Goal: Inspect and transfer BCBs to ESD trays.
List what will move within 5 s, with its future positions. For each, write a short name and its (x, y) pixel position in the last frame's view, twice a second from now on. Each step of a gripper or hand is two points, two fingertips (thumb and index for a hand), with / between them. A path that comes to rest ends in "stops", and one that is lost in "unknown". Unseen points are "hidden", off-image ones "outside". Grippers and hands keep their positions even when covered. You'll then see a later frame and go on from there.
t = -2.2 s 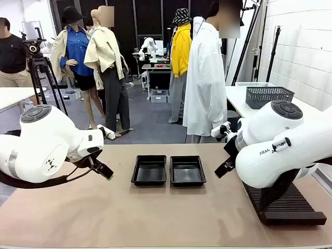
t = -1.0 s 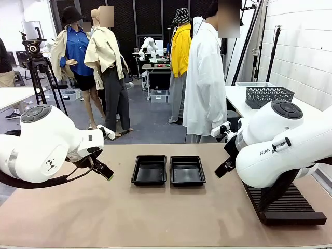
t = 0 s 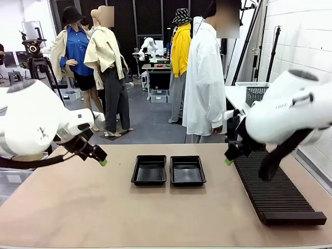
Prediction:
green circuit board: hidden hidden hidden hidden hidden (270, 80) (267, 70) (264, 68) (262, 67) (261, 66) (256, 67)
hand on the right: (221, 130)/(218, 133) (223, 126)/(219, 129) (246, 114)/(246, 116) (269, 101)/(273, 103) (270, 94)/(272, 97) (270, 80)/(270, 83) (268, 70)/(268, 74) (265, 68)/(267, 70) (262, 67)/(265, 69) (260, 66)/(264, 68) (258, 65)/(261, 66)
hand on the left: outside outside outside outside outside outside (251, 67)/(254, 69) (256, 65)/(259, 67) (257, 64)/(260, 66) (256, 64)/(258, 67) (252, 68)/(254, 72)
robot's left gripper: (104, 163)/(86, 158) (85, 148)/(70, 152) (61, 134)/(50, 148) (44, 123)/(43, 142) (38, 127)/(41, 147) (40, 125)/(44, 145) stops
robot's right gripper: (246, 155)/(228, 161) (260, 144)/(243, 141) (274, 131)/(266, 118) (289, 131)/(288, 114) (288, 134)/(292, 116) (281, 137)/(286, 116) (280, 135)/(286, 113) stops

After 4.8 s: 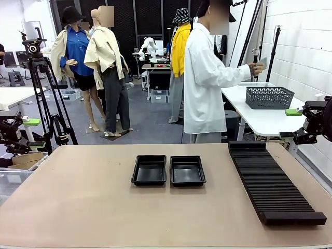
green circuit board: (261, 64) (250, 72) (233, 90) (233, 128) (262, 164) (269, 171) stops
hand on the right: (260, 64)/(263, 65) (254, 66)/(257, 68) (230, 86)/(231, 90) (227, 122)/(230, 128) (258, 157)/(260, 163) (264, 161)/(269, 167) (258, 152)/(266, 156) (240, 146)/(244, 150) (222, 140)/(222, 143) (218, 135)/(215, 138) (225, 135)/(221, 139)
hand on the left: (255, 64)/(258, 67) (248, 74)/(248, 78) (226, 97)/(224, 102) outside outside outside outside outside outside outside outside

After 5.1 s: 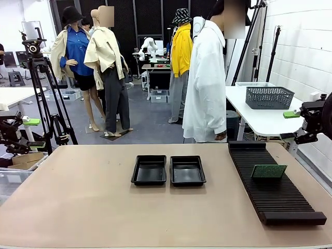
green circuit board: hidden hidden hidden hidden hidden hidden (268, 70) (271, 71) (271, 71) (266, 69) (259, 77)
hand on the right: (226, 136)/(222, 139) (249, 111)/(246, 115) (272, 87)/(271, 91) (274, 98)/(278, 101) (275, 98)/(278, 101) (274, 91)/(277, 95) (272, 73)/(275, 77) (271, 72)/(274, 75) (271, 73)/(274, 76) (269, 67)/(272, 71) (260, 75)/(263, 79)
hand on the left: outside outside outside outside outside outside outside (265, 68)/(267, 71) (266, 67)/(268, 70) (262, 73)/(266, 75) (255, 86)/(255, 90)
robot's right gripper: (280, 137)/(284, 116) (284, 140)/(283, 126) (279, 148)/(280, 144) (267, 142)/(270, 147) (271, 145)/(277, 153) (271, 144)/(277, 155) (269, 151)/(275, 164) (268, 156)/(273, 169) (267, 160)/(272, 174) (267, 163)/(271, 176) (266, 163)/(270, 175)

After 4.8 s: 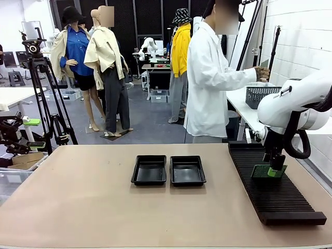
green circuit board: (264, 67) (251, 90) (244, 129) (256, 157) (259, 158) (261, 159) stops
hand on the right: (266, 69)/(270, 72) (251, 84)/(252, 90) (243, 120)/(244, 127) (255, 149)/(257, 156) (257, 151)/(260, 158) (258, 153)/(263, 159) (236, 136)/(240, 140) (209, 131)/(209, 135) (202, 134)/(198, 137) (216, 126)/(212, 130) (251, 99)/(249, 104)
hand on the left: (262, 78)/(266, 81) (243, 97)/(238, 104) outside outside outside outside outside outside outside outside outside
robot's right gripper: (266, 162)/(271, 175) (266, 166)/(269, 175) (267, 170)/(268, 173) stops

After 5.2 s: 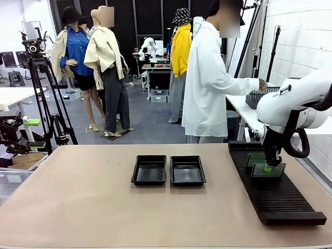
green circuit board: (268, 170) (268, 170) (268, 167) (268, 157) (265, 148) (257, 144) (235, 146) (207, 146) (186, 147) (170, 151) (158, 155)
hand on the right: (266, 86)/(265, 91) (275, 88)/(275, 92) outside outside outside outside outside outside outside outside outside
robot's right gripper: (267, 169)/(267, 171) (267, 169)/(267, 170) (267, 168)/(267, 168) (266, 155)/(266, 156) (262, 142)/(262, 142) (257, 142)/(257, 142) (234, 144)/(234, 144) (206, 142)/(205, 142) (186, 141)/(185, 141) (171, 146)/(170, 146) (158, 151)/(158, 150)

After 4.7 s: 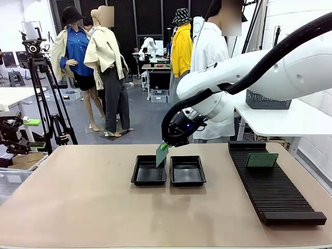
green circuit board: (162, 154) (156, 156) (149, 162) (146, 167) (146, 167) (146, 167) (148, 168) (150, 171) stops
robot's right gripper: (164, 149)/(163, 148) (157, 151)/(157, 150) (150, 158)/(150, 158) (149, 161)/(149, 161) (149, 161)/(149, 161) (149, 161)/(149, 161) (151, 164)/(148, 162) (158, 164)/(145, 157) (165, 159)/(148, 150) stops

